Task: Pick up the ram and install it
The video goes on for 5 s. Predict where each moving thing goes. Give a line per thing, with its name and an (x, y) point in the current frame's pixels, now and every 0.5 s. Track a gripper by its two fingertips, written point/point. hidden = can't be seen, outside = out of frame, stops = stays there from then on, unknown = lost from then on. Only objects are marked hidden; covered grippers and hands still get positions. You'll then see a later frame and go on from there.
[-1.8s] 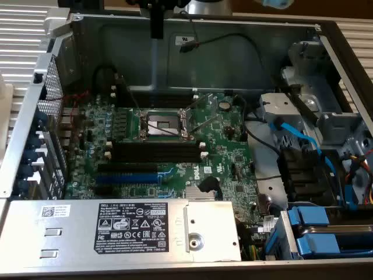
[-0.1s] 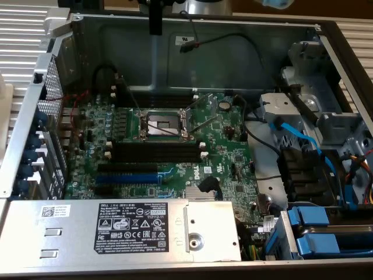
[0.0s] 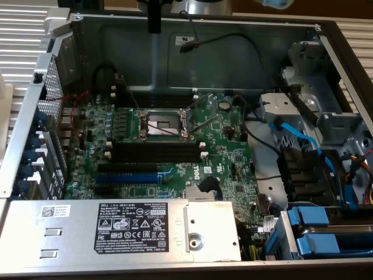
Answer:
gripper: (156, 29)/(156, 29) (139, 22)/(139, 22) (137, 22)/(137, 22) (124, 21)/(124, 21) (110, 20)/(110, 20) (87, 19)/(87, 19) (75, 15)/(75, 15) (61, 11)/(60, 11) (39, 9)/(38, 9) (17, 8)/(16, 8) outside

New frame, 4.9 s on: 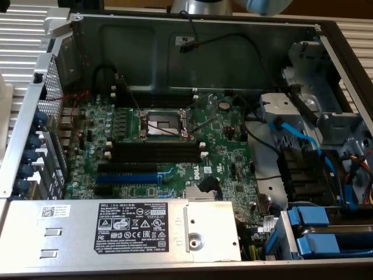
gripper: (3, 8)/(2, 8) outside outside outside outside outside outside outside outside outside outside

